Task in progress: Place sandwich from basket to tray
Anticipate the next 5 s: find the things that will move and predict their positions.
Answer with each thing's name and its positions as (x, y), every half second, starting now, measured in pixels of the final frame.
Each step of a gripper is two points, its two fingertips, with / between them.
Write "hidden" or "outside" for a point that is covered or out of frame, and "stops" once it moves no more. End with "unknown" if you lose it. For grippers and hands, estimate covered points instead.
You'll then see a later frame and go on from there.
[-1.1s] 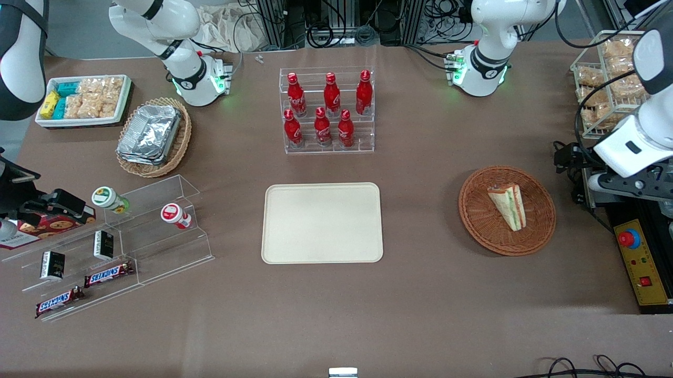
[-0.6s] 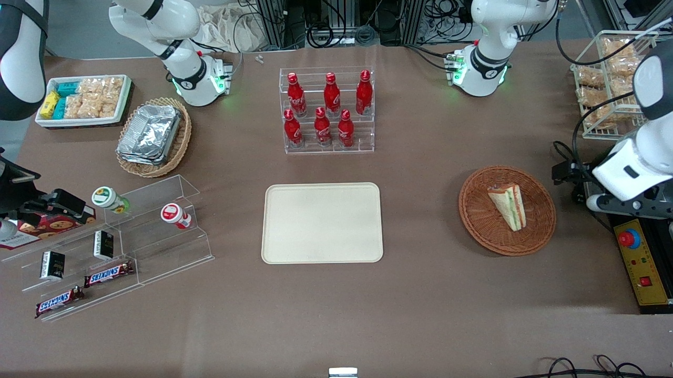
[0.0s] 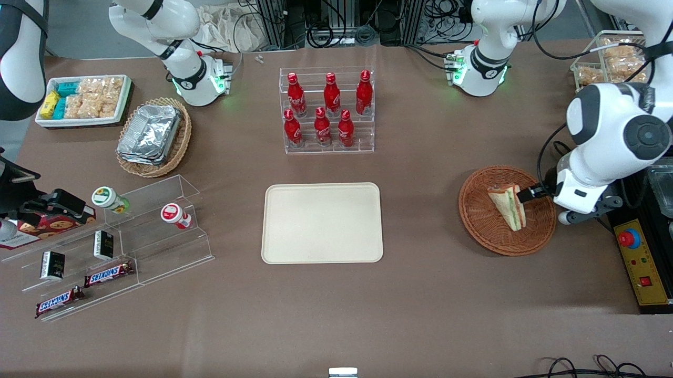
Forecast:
wrapped triangular sandwich: (509, 206) (509, 206) (509, 206) (515, 204) (529, 201) (543, 199) hidden hidden hidden hidden (369, 227)
gripper: (523, 200)/(553, 188) (509, 199)/(534, 185) (504, 203)/(527, 187) (498, 204)/(518, 192) (503, 202)/(510, 197) (527, 198)/(532, 194) (529, 181)/(536, 179) (423, 188)/(430, 189) (378, 205)/(384, 205) (368, 215)/(374, 214) (365, 218)/(378, 218)

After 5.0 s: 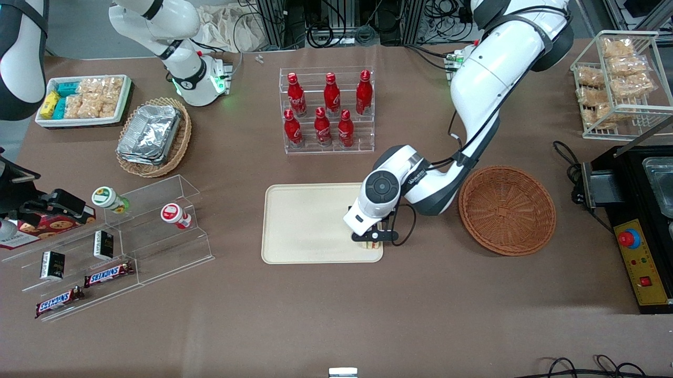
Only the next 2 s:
gripper: (366, 218)/(377, 217) (358, 230)/(388, 229) (407, 224)/(443, 219) (463, 200)/(502, 197) (508, 197)/(549, 192)

